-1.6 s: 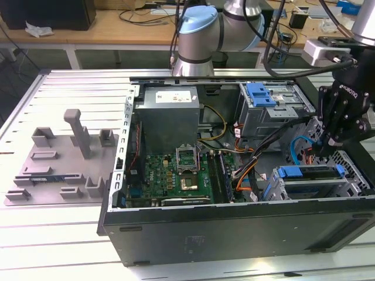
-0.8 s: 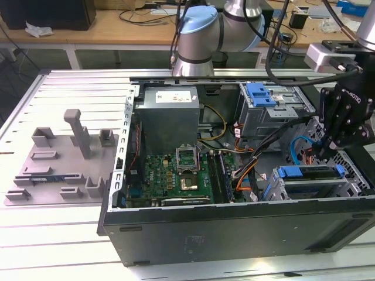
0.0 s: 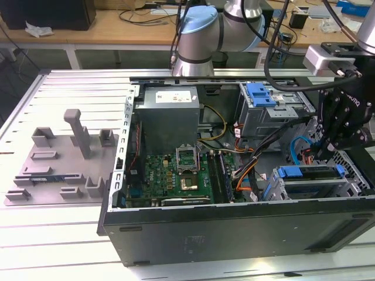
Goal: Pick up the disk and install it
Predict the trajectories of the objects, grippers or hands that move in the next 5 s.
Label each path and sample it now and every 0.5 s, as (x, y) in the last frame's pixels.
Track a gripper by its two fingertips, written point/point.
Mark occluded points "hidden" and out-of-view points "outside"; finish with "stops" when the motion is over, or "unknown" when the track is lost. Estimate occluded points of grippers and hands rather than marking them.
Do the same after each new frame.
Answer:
black power connector: (321, 159) (322, 160) (324, 161) (325, 162) (325, 163) (325, 164) stops
gripper: (323, 152)/(325, 155) (323, 152)/(325, 155) (325, 152)/(327, 155) (327, 155)/(329, 159) (328, 156)/(330, 159) stops

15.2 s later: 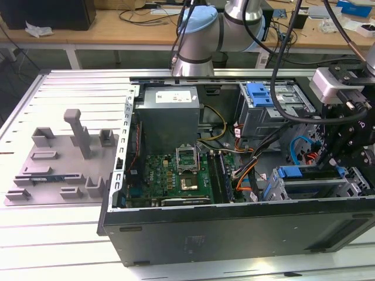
gripper: (324, 164)/(326, 167) (324, 164)/(325, 167) (323, 164)/(325, 167) (325, 159)/(329, 165) (332, 149)/(337, 155) (336, 143)/(341, 150) (336, 143)/(341, 149) (336, 142)/(341, 149) (336, 142)/(341, 149) (333, 137)/(337, 143) (332, 139)/(337, 146)

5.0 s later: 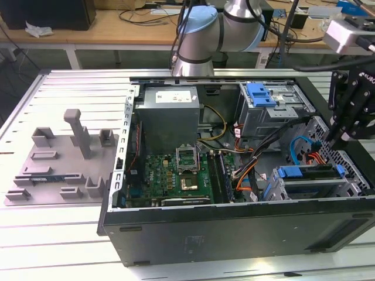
gripper: (332, 139)/(337, 146) (332, 140)/(337, 146) (332, 140)/(337, 146) (332, 140)/(337, 146) (332, 140)/(337, 146) (330, 137)/(335, 143) (329, 137)/(334, 142) (325, 136)/(330, 142) (320, 139)/(325, 145) (316, 141)/(321, 147) (317, 141)/(322, 146)

